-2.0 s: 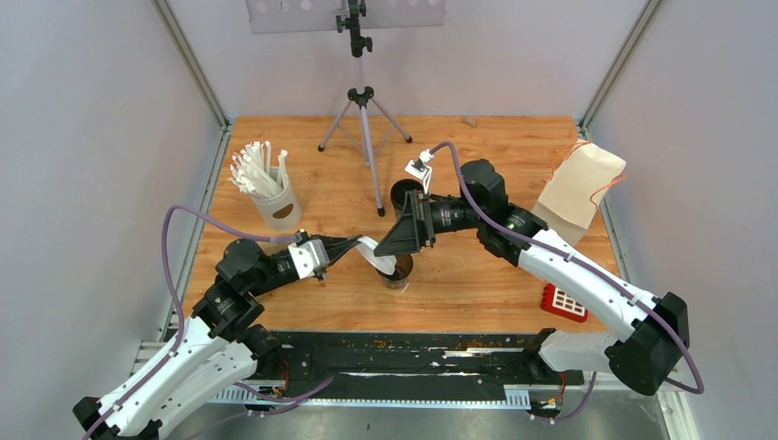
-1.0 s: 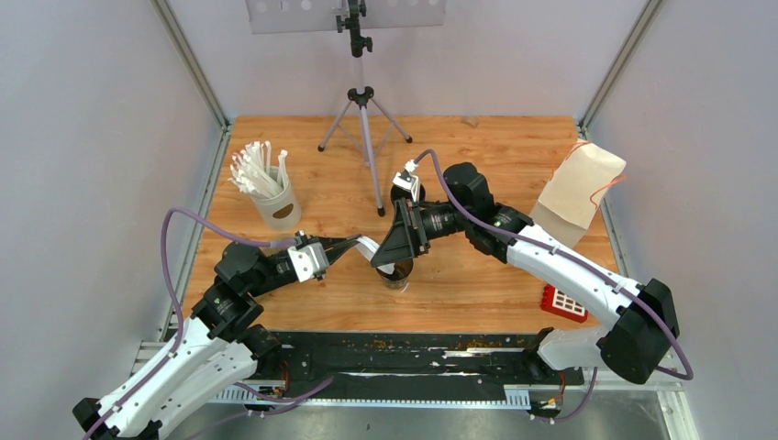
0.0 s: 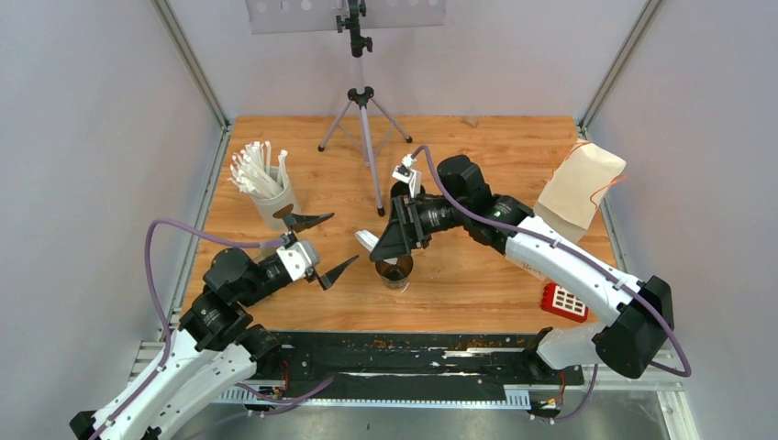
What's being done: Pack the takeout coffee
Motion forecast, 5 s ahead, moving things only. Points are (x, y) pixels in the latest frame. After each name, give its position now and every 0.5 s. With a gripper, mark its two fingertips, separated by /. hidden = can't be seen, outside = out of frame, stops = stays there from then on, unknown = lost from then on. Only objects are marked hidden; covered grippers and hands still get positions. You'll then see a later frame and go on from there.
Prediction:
white cup lid: (373, 247) (387, 240) (391, 244) hidden hidden hidden hidden hidden (394, 260) stops
robot's left gripper: (336, 215)/(358, 253) (320, 213)/(352, 226) (334, 230)/(356, 228) (341, 240)/(360, 236) (348, 246)/(365, 243) (351, 249)/(368, 246) (354, 249)/(370, 245) (357, 250)/(372, 247) (368, 260)/(384, 258) stops
robot's right gripper: (370, 257)/(382, 250) (385, 253)/(407, 233) (392, 264)/(409, 234) (389, 279)/(401, 246) (391, 279)/(403, 246) (393, 280)/(405, 247) (392, 280)/(406, 244) (388, 281)/(404, 245) (405, 246)/(428, 228) (401, 254)/(421, 240) (397, 255)/(415, 242)

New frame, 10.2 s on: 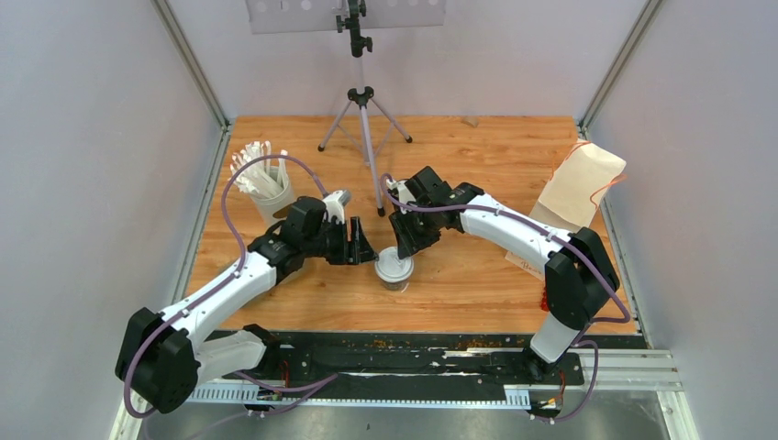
robot's left gripper: (362, 257)/(378, 257) (367, 269)/(381, 268) (371, 269)/(383, 267) (370, 271)/(381, 268) (371, 270)/(379, 268) (371, 270)/(378, 268) (373, 270)/(379, 268) (370, 271)/(378, 268) (362, 266)/(378, 262) (364, 252)/(378, 253) (370, 257)/(378, 257)

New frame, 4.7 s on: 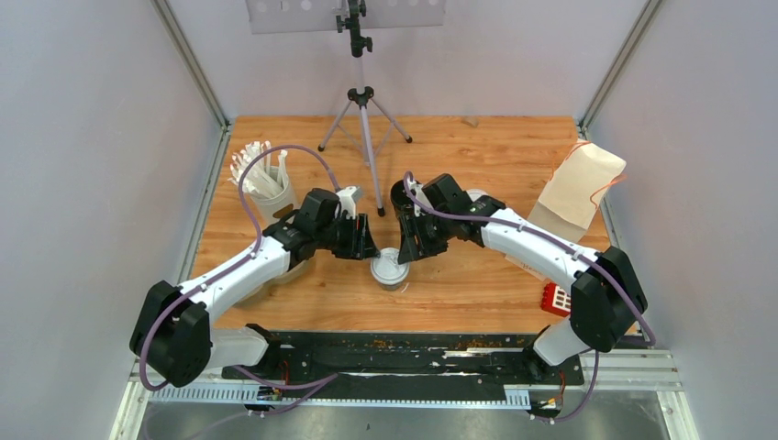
white cup lid: (389, 265) (390, 265) (391, 265) (390, 264) (390, 264) (391, 264) (391, 263) (389, 260) (399, 254) (418, 239) (450, 206)
dark printed coffee cup: (390, 272) (391, 272) (391, 272) (390, 271) (390, 271) (391, 271) (391, 271) (389, 269) (398, 263) (416, 247) (448, 215)
robot's left gripper: (366, 253)/(379, 254) (372, 257)/(379, 257) (374, 258)/(380, 258) (354, 230)/(372, 231) (313, 245)/(342, 254) (307, 261)/(335, 275) stops
robot's right gripper: (399, 261)/(413, 258) (401, 264)/(408, 262) (401, 262)/(408, 261) (396, 250)/(419, 241) (377, 260)/(408, 241) (375, 268)/(405, 245) (376, 273)/(404, 250) (373, 271)/(399, 250) (377, 271)/(403, 250) (403, 243)/(431, 227) (436, 207)/(465, 196)

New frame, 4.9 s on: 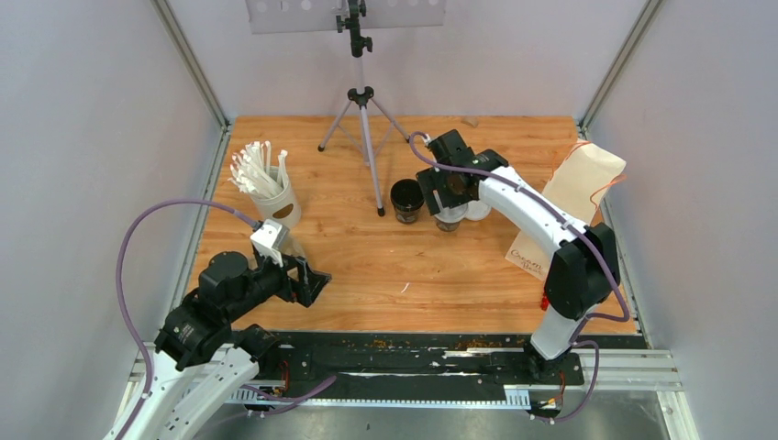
white cup lid: (450, 207) (448, 202) (447, 197) (445, 192) (437, 184) (429, 176) (433, 175) (445, 178) (450, 186) stops
dark printed coffee cup: (449, 215) (446, 212) (443, 209) (439, 205) (434, 198) (429, 192) (432, 190) (443, 193) (444, 200) (441, 201) (437, 195)
robot's right gripper: (435, 210)/(464, 198) (438, 202)/(466, 191) (433, 200)/(463, 190) (430, 190)/(460, 179) (436, 182)/(461, 171) (423, 174)/(445, 158) (415, 175)/(434, 159) (432, 178)/(449, 170) (441, 189)/(456, 181) (445, 188)/(460, 182) (444, 190)/(454, 186)

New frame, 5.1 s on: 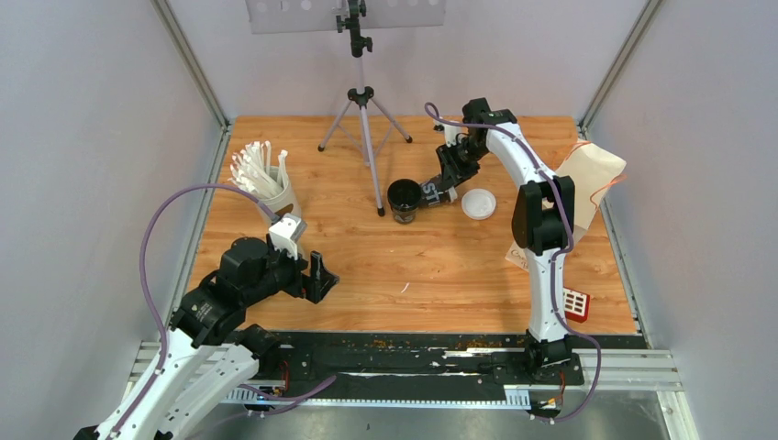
white cup lid: (450, 188) (453, 182) (455, 180) hidden hidden hidden (430, 163) (409, 169) (404, 171) (406, 171) (420, 156)
dark printed coffee cup: (436, 192) (436, 184) (439, 183) (440, 179) (447, 190) (446, 186) (433, 180) (416, 182) (412, 182) (416, 181) (432, 167)
robot's left gripper: (309, 264)/(338, 277) (310, 264)/(338, 277) (309, 264)/(337, 277) (309, 264)/(337, 278) (309, 264)/(337, 278) (309, 264)/(337, 278) (309, 264)/(337, 278) (309, 264)/(337, 278) (310, 264)/(338, 278) (303, 261)/(333, 272) (312, 238)/(339, 244)
robot's right gripper: (445, 189)/(452, 186) (450, 189)/(455, 186) (454, 184)/(459, 180) (458, 183)/(462, 177) (462, 186)/(466, 177) (459, 190)/(462, 181) (442, 162)/(465, 148) (417, 171)/(445, 161) (407, 177)/(431, 168) (408, 186)/(425, 178) (427, 175)/(444, 165)

